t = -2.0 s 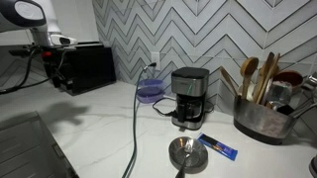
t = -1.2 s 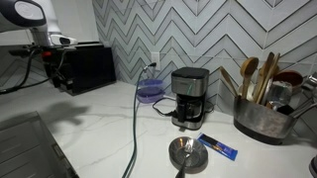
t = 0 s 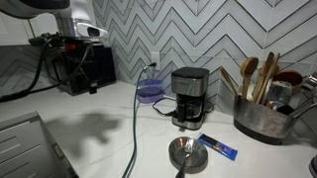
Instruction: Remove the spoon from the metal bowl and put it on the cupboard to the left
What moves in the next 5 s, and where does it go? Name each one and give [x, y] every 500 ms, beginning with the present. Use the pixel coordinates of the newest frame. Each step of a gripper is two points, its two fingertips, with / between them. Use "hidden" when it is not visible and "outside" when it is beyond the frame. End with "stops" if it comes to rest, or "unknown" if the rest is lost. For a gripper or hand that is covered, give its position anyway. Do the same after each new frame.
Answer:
gripper: [94, 93]/[82, 89] [106, 115]/[88, 107] [113, 129]/[93, 117] [113, 128]/[93, 117] [121, 130]/[101, 120] [143, 140]/[118, 129] [173, 153]/[145, 141] [177, 155]/[149, 144] [182, 153]/[154, 144] [191, 160]/[164, 151] [189, 162]/[174, 157]

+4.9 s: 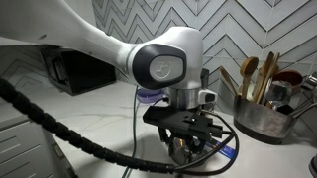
metal spoon: [185, 159] [185, 159] [185, 159] [185, 159] [184, 160] [184, 153] [173, 131] [140, 111] [128, 109] [123, 105] [111, 97]
gripper: [190, 162]/[172, 155] [188, 161]/[176, 156] [189, 161]/[179, 158] [189, 162]/[180, 159] [185, 164]/[183, 163] [187, 157]/[185, 156] [175, 136]/[173, 136] [145, 117]/[143, 117] [130, 113]/[128, 113] [130, 113]/[128, 113] [114, 102]/[112, 102]

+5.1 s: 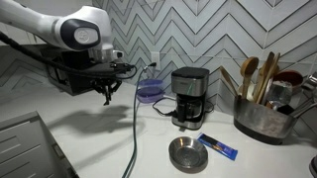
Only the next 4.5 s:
metal spoon: [107, 95] [106, 93] [106, 92] [113, 95] [118, 100] [120, 104] [121, 106] stops
gripper: [110, 100]/[109, 100] [108, 97]/[106, 98] [108, 97]/[107, 97] [117, 97]/[116, 98] [120, 103]/[118, 104] [121, 107]/[120, 107] [123, 107]/[120, 107] [125, 103]/[114, 106] [119, 93]/[104, 96] [113, 89]/[94, 91]

